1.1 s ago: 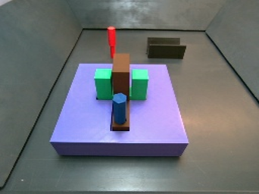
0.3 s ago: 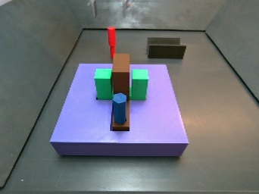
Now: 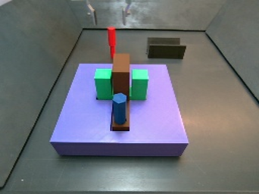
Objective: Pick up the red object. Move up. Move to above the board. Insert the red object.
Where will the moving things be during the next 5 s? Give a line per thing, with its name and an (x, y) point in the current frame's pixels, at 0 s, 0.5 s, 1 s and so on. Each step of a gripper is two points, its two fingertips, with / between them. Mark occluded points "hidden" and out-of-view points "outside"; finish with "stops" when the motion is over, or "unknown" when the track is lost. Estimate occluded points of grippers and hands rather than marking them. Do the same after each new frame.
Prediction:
red peg: (112, 42) (112, 42) (112, 42) (112, 42) (113, 42) (114, 43) (112, 24) (111, 12) hidden hidden hidden
gripper: (123, 23)/(96, 24) (125, 28)/(98, 28) (124, 40)/(99, 40) (118, 40)/(106, 40) (119, 41)/(107, 41) (119, 42)/(108, 42) (117, 28)/(105, 29) outside outside outside outside

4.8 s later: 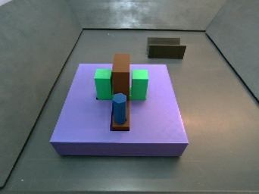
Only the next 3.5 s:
red peg: hidden hidden hidden (133, 21) (128, 35) (123, 49) (124, 56) (124, 63)
gripper: outside outside outside (142, 24)/(123, 23) (134, 48)/(117, 47) (131, 48)/(114, 47) (130, 49)/(114, 48) (133, 60)/(117, 59)

